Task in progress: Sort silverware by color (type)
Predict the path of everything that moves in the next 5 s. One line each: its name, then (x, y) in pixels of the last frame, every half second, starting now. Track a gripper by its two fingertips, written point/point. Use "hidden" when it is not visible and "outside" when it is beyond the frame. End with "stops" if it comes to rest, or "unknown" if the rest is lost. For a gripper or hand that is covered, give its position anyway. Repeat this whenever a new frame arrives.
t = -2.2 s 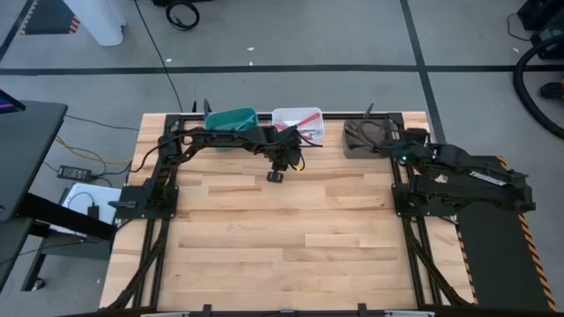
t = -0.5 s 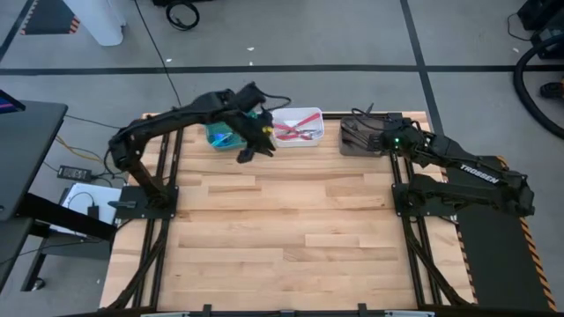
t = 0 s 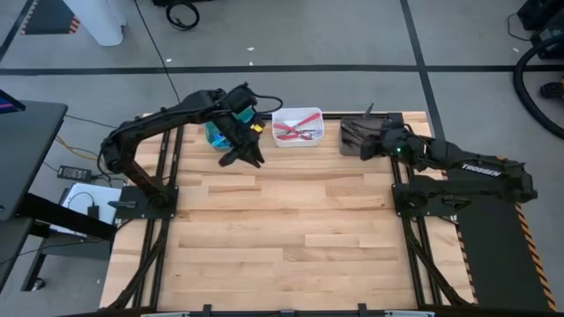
robot's left gripper: (263, 162)/(260, 166) (257, 180)/(256, 181) (253, 215)/(253, 216) (244, 225)/(243, 225) (229, 229)/(229, 230) (225, 231)/(224, 232) (213, 228)/(213, 229) (213, 228)/(212, 229) (214, 230)/(214, 230) (215, 230)/(215, 230) (223, 211)/(223, 211)
robot's right gripper: (363, 138)/(369, 136) (351, 138)/(355, 135) (342, 149)/(345, 145) (340, 168)/(342, 163) (345, 174)/(346, 168) (346, 172)/(347, 166) (357, 169)/(357, 163) (357, 176)/(357, 170) (352, 184)/(352, 177) stops

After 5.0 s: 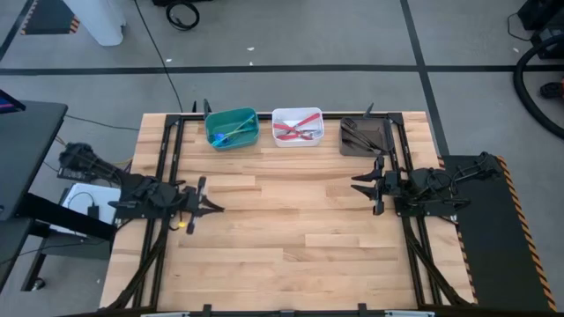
robot's left gripper: (223, 211)/(223, 211) (224, 210)/(224, 210) (225, 203)/(225, 203) (222, 185)/(222, 185) stops
robot's right gripper: (352, 186)/(352, 179) (352, 185)/(352, 178) (351, 183)/(352, 176) (351, 170)/(353, 164) stops

